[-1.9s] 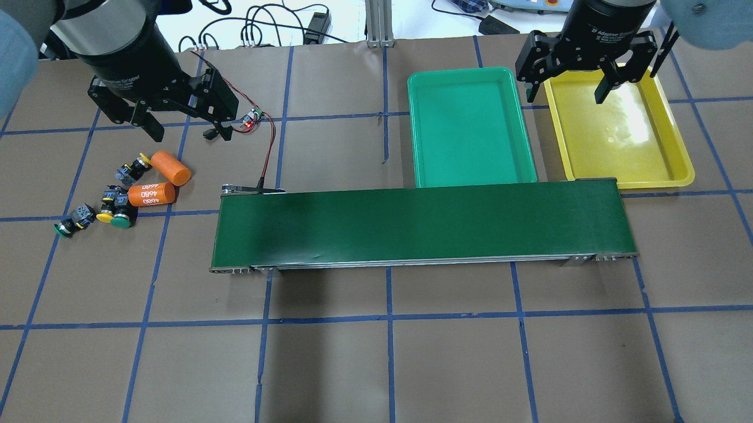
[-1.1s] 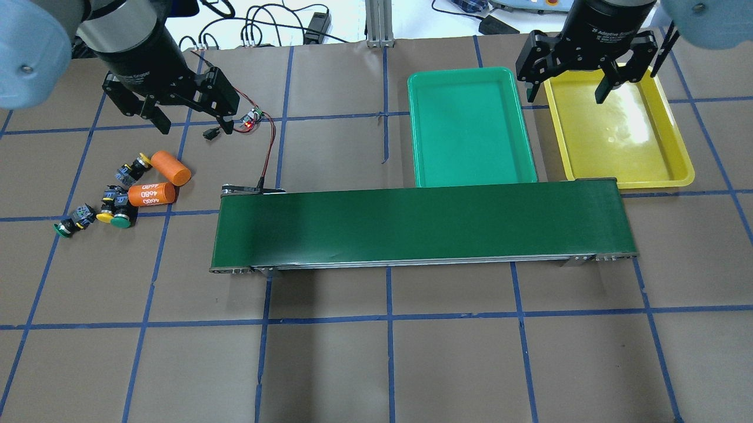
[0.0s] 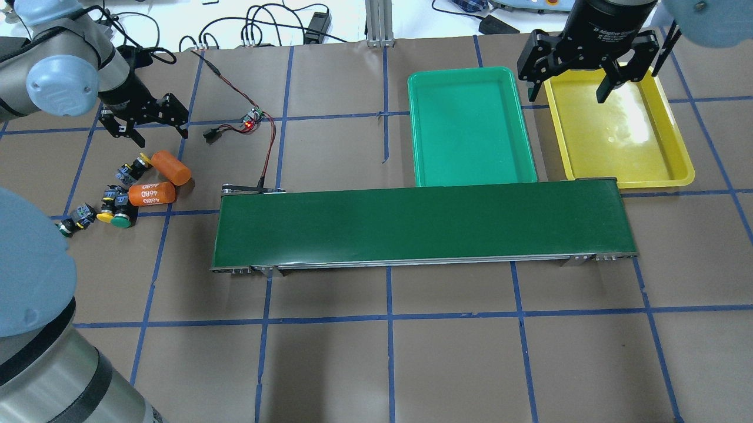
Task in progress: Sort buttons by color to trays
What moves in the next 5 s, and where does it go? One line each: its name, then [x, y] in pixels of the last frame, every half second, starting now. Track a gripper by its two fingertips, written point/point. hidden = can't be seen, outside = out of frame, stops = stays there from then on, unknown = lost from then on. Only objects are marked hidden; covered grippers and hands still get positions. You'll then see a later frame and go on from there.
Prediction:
plain orange cylinder: [171, 168] [171, 168] [171, 168] [169, 168] [168, 157] [202, 159] [234, 189] [250, 205] [260, 216] [270, 225] [280, 226]
robot's left gripper: [145, 145]/[185, 136] [148, 164]/[187, 157] [152, 172]/[189, 164] [162, 174]/[187, 169] [162, 161]/[182, 157] [196, 156]/[217, 159] [227, 188]/[242, 200] [246, 201]/[251, 220] [261, 212]/[262, 233] [264, 216]/[266, 238] [259, 193]/[264, 227]

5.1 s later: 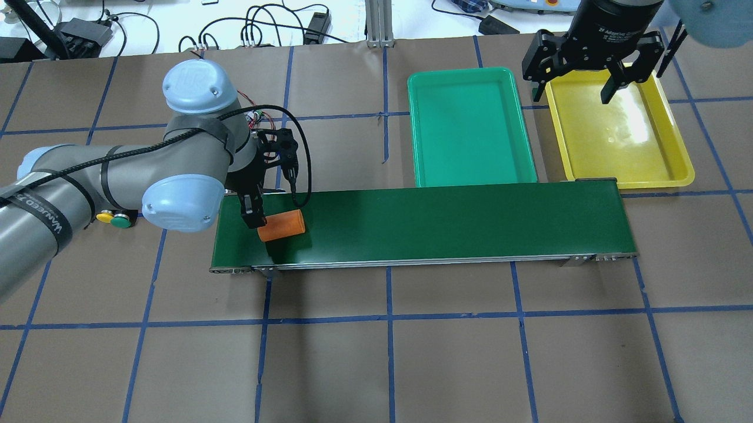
plain orange cylinder: [281, 226] [290, 224] [302, 224] [312, 224] [322, 224] [333, 223] [343, 223] [354, 222] [364, 222] [374, 222] [384, 221]
orange cylinder with white 4680 print: hidden [151, 194] [151, 194] [151, 194] [151, 194] [150, 185] [180, 189] [239, 210] [269, 220] [282, 224] [291, 224]
robot's left gripper: [255, 190]/[261, 223] [188, 177]/[193, 208] [149, 163]/[151, 197] [142, 175]/[144, 207] [152, 185]/[153, 211] [155, 182]/[156, 199] [172, 177]/[173, 197] [241, 197]/[240, 219] [273, 216]/[273, 238] [251, 195]/[257, 236] [134, 164]/[153, 196]
robot's right gripper: [537, 98]/[600, 100] [537, 98]/[600, 100] [539, 97]/[602, 98] [538, 99]/[601, 101] [535, 117]/[597, 120] [536, 120]/[598, 122] [536, 127]/[596, 120] [538, 154]/[584, 129] [548, 180]/[577, 142] [568, 202]/[576, 157] [579, 222]/[581, 178]

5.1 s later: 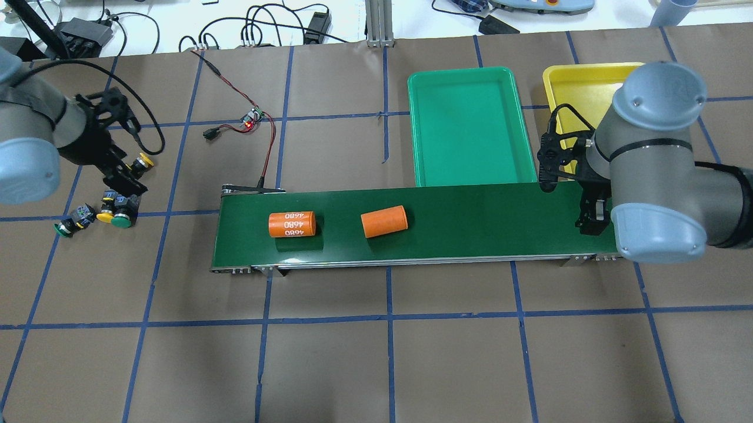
plain orange cylinder: [385, 221] [394, 221] [404, 221] [414, 221] [424, 220] [433, 220] [443, 219] [453, 219] [462, 219] [471, 219] [481, 218]
orange cylinder with white 4680 print: [292, 224] [301, 224] [311, 224] [321, 223] [331, 223] [340, 223] [350, 222] [360, 222] [369, 222] [378, 221] [388, 221]
yellow push button: [134, 169] [134, 169] [134, 169] [134, 169] [137, 163] [160, 145] [217, 173] [253, 197] [278, 219] [285, 222] [293, 223]
robot's left gripper: [122, 158]/[142, 190] [104, 156]/[127, 179] [108, 164]/[134, 182] [118, 175]/[143, 188] [129, 175]/[138, 181] [153, 147]/[156, 159] [209, 164]/[206, 178] [263, 193]/[259, 208] [270, 214]/[268, 230] [253, 203]/[253, 241] [191, 178]/[199, 217]
robot's right gripper: [580, 224]/[581, 180] [582, 229]/[581, 184] [578, 235]/[577, 190] [568, 239]/[566, 195] [565, 241]/[561, 196] [568, 237]/[560, 193] stops

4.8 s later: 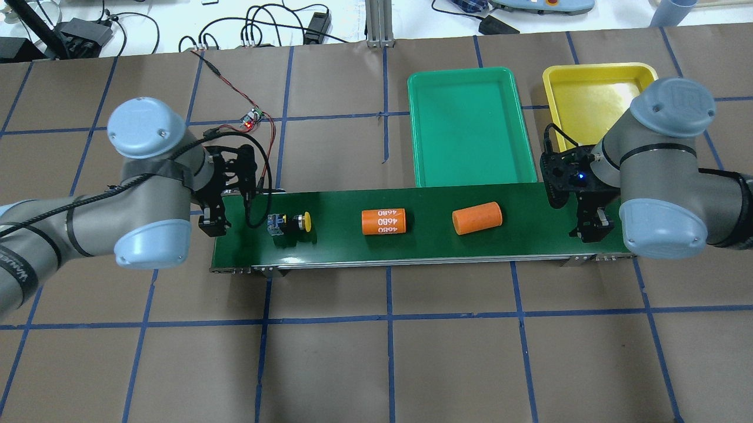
plain orange cylinder: [476, 219] [487, 218] [497, 217] [508, 216] [517, 216] [527, 215] [537, 215] [548, 215] [559, 214] [568, 214] [578, 214]
orange cylinder with white 4680 print: [384, 221] [394, 221] [404, 221] [414, 220] [424, 220] [434, 220] [445, 219] [455, 219] [465, 218] [475, 217] [484, 217]
yellow push button: [288, 223] [299, 222] [309, 222] [318, 222] [328, 222] [338, 222] [348, 221] [358, 221] [368, 221] [377, 220] [387, 220]
green push button: hidden [75, 221] [75, 221] [75, 221] [75, 219] [74, 212] [103, 194] [174, 194] [239, 215] [260, 226] [272, 223]
robot's left gripper: [222, 183]/[225, 225] [148, 175]/[159, 210] [88, 174]/[103, 205] [65, 205]/[79, 232] [75, 209]/[88, 235] [79, 211]/[85, 224] [101, 185]/[106, 201] [183, 188]/[183, 207] [254, 204]/[252, 223] [263, 207]/[258, 239] [197, 168]/[200, 210]
robot's right gripper: [573, 233]/[561, 190] [571, 234]/[560, 191] [566, 234]/[554, 191] [565, 234]/[554, 192] [557, 235]/[546, 193] [545, 237]/[534, 194] stops

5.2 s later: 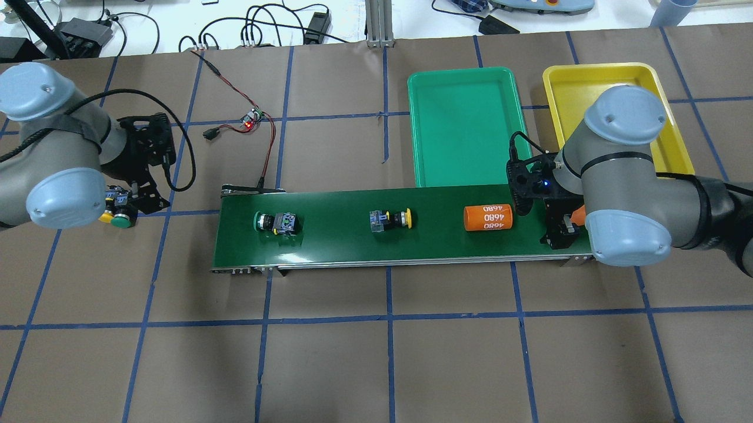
plain orange cylinder: [582, 214] [593, 214] hidden hidden hidden hidden hidden [675, 243] [691, 250] [703, 259] [711, 268]
orange cylinder with white 4680 print: [488, 217] [498, 217] [508, 217] [518, 217] [528, 216] [537, 215] [549, 215] [559, 215] [569, 215] [580, 215] [590, 215]
yellow push button: [391, 220] [400, 220] [410, 219] [420, 219] [430, 218] [440, 217] [450, 217] [460, 217] [471, 216] [481, 216] [491, 216]
green push button: [275, 223] [285, 223] [295, 223] [305, 222] [315, 222] [324, 222] [334, 221] [343, 221] [353, 221] [364, 220] [374, 220]
green push button: [124, 209] [124, 209] [124, 209] [124, 209] [124, 209] [124, 209] [127, 209] [128, 207] [133, 204] [131, 192] [156, 184]
robot's left gripper: [159, 166]/[166, 205] [115, 178]/[135, 205] [118, 197]/[147, 213] [109, 204]/[145, 211] [113, 218]/[151, 219] [117, 222]/[155, 222] [120, 216]/[156, 215] [121, 210]/[153, 211] [128, 210]/[151, 212] [130, 199]/[142, 202] [153, 189]/[162, 197]

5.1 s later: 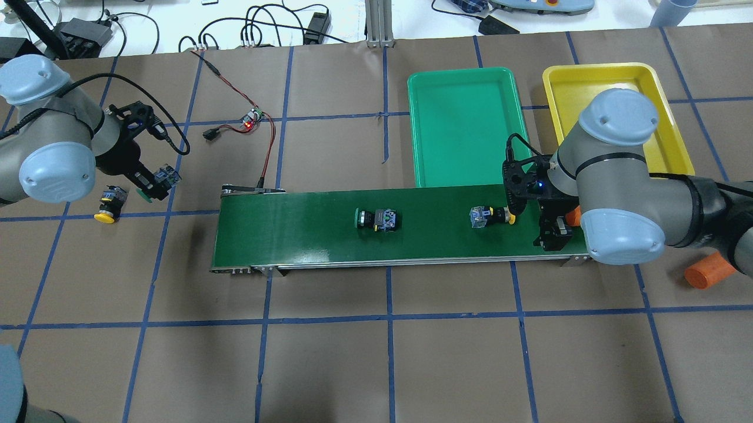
orange cylinder with white 4680 print: [592, 215] hidden hidden hidden hidden [674, 232] [676, 252] [678, 261] stops
yellow push button: [492, 216] [502, 216] [513, 216] [526, 206] [540, 187] [569, 160] [610, 139] [627, 137] hidden hidden hidden
green push button: [375, 220] [386, 219] [396, 219] [407, 218] [417, 218] [428, 217] [438, 217] [448, 216] [458, 216] [469, 216] [479, 215]
green push button: [159, 183] [198, 198] [237, 213] [259, 220] [267, 221] [275, 222] [286, 221] [296, 221] [306, 221] [316, 221] [326, 221]
robot's left gripper: [157, 188]/[165, 197] [206, 202]/[209, 215] [247, 223]/[246, 237] [255, 219]/[254, 233] [248, 192]/[248, 231] [173, 166]/[181, 201] [107, 161]/[129, 185] [99, 183]/[128, 194] [104, 193]/[135, 199] [107, 194]/[135, 200] [118, 192]/[129, 194]
robot's right gripper: [537, 242]/[529, 200] [532, 242]/[523, 200] [528, 244]/[519, 202] [527, 242]/[519, 207] [527, 220]/[523, 205] [559, 170]/[556, 155] [611, 140]/[607, 127] [626, 152]/[620, 131] [624, 155]/[610, 117] [598, 191]/[585, 150] [562, 212]/[548, 170]

